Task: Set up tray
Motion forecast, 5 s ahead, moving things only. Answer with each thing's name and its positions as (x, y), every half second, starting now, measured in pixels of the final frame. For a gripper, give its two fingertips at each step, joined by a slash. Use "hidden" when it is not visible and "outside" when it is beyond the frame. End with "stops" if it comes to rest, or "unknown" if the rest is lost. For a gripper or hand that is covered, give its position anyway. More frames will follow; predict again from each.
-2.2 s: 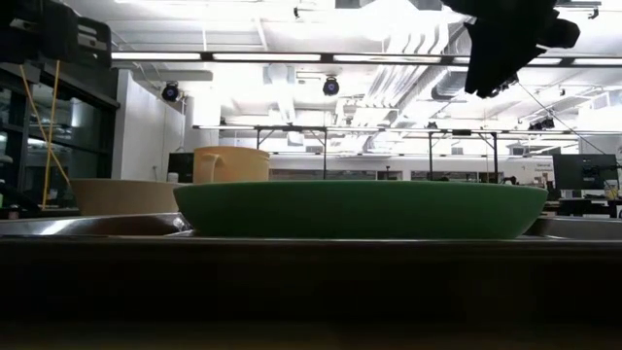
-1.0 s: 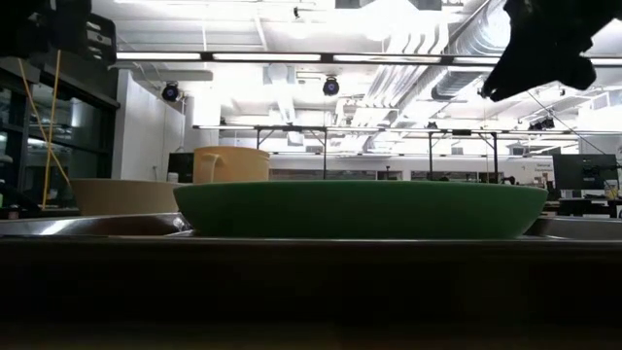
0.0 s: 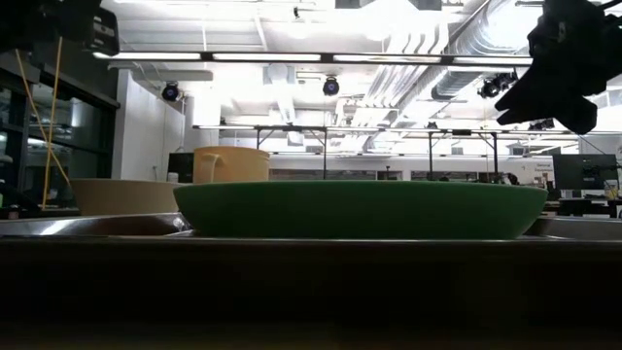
robot's left gripper: outside outside outside outside outside outside outside outside (154, 34)/(146, 20) (163, 71)/(154, 59) (148, 67)/(139, 57)
robot's right gripper: (496, 109)/(499, 118) (507, 122)/(509, 129) (509, 116)/(510, 122) (493, 129)/(494, 137) (491, 132)/(491, 140) (505, 131)/(500, 139) (513, 98)/(505, 107) (519, 87)/(509, 97) stops

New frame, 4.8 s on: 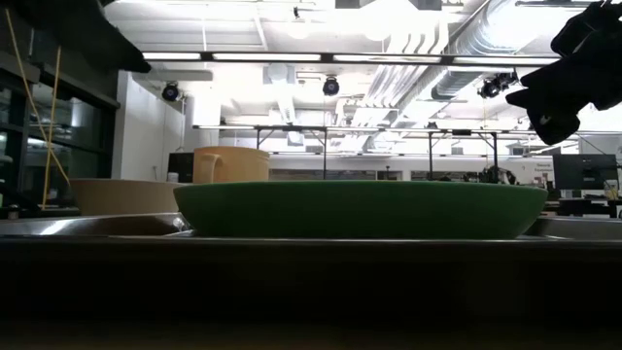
robot's left gripper: (150, 71)/(141, 60) (148, 80)/(138, 73) (156, 113)/(151, 109) (146, 145)/(142, 142) (139, 166)/(134, 163) (129, 181)/(125, 179) (123, 187)/(120, 186) (122, 187)/(119, 186) (123, 187)/(119, 186) (128, 190)/(123, 190) (128, 197)/(123, 197)

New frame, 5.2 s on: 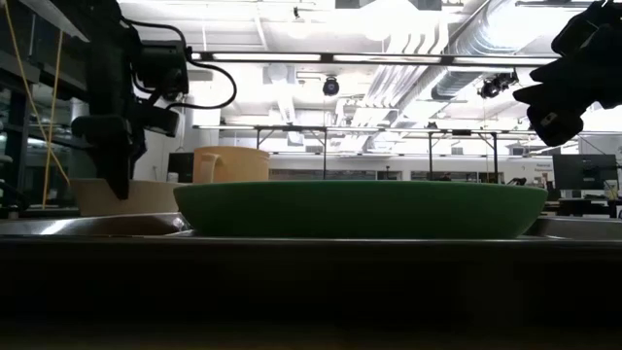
white bowl: (131, 203) (142, 185) (159, 148) (182, 98) (196, 88) (236, 69) (268, 53) (283, 49) (289, 44) (302, 29) (324, 17)
robot's left gripper: (127, 197)/(124, 197) (144, 174)/(143, 174) (158, 135)/(157, 135) (188, 72)/(188, 72) (195, 70)/(195, 70) (229, 51)/(229, 51) (256, 30)/(256, 30) (269, 25)/(269, 25) (268, 21)/(267, 20) outside outside
robot's right gripper: (532, 79)/(520, 92) (532, 79)/(520, 92) (532, 79)/(520, 93) (532, 80)/(520, 93) (531, 80)/(520, 93) (532, 80)/(520, 93) (536, 78)/(523, 92) (536, 79)/(523, 92) (536, 79)/(523, 92) (541, 78)/(527, 92) (550, 77)/(535, 91)

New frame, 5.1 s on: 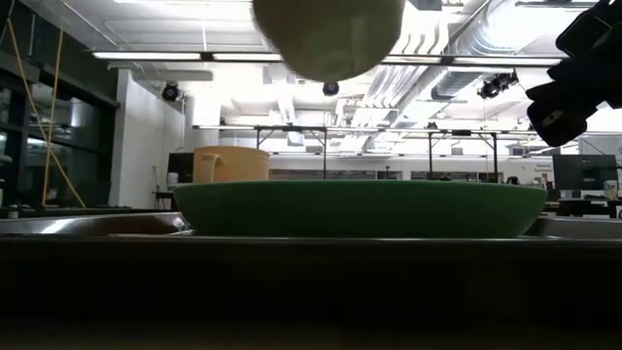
white bowl: (328, 15) (348, 15) (356, 23) (365, 45) (361, 62) (367, 78) (371, 89) (366, 97) (360, 105) (354, 133) (354, 140)
robot's left gripper: outside outside outside outside (319, 13)/(318, 12) (336, 57)/(335, 57) (313, 76)/(311, 76) (321, 75)/(320, 75) (317, 77)/(316, 77) (312, 120)/(311, 121) (311, 128)/(310, 128)
robot's right gripper: (550, 78)/(535, 92) (558, 80)/(542, 95) (568, 77)/(549, 93) (577, 81)/(557, 96) stops

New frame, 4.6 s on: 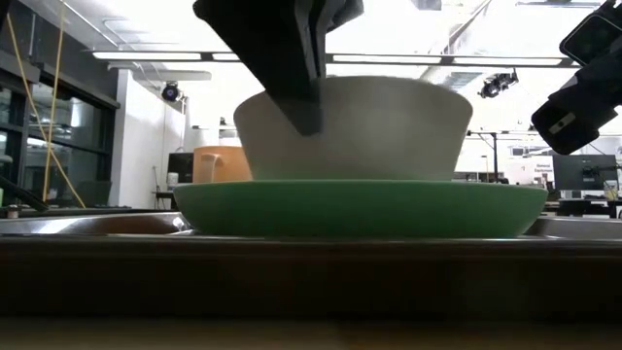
white bowl: (353, 139) (355, 140) (348, 143) (348, 157) (350, 169) stops
robot's left gripper: (312, 126)/(310, 126) (312, 128)/(308, 128) (307, 130)/(301, 131) (309, 129)/(301, 131) (312, 123)/(304, 125) (306, 105)/(298, 106) (296, 36)/(287, 33) (174, 6)/outside outside outside outside

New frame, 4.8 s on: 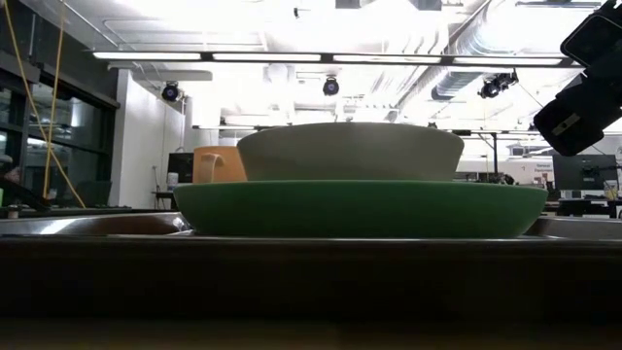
robot's left gripper: outside (19, 26)/(9, 22) outside outside outside outside outside outside outside outside outside
robot's right gripper: (589, 77)/(568, 94) (587, 77)/(567, 95) (583, 78)/(563, 95) (576, 80)/(558, 97) (578, 79)/(559, 97) (580, 79)/(561, 96) (590, 76)/(570, 95) stops

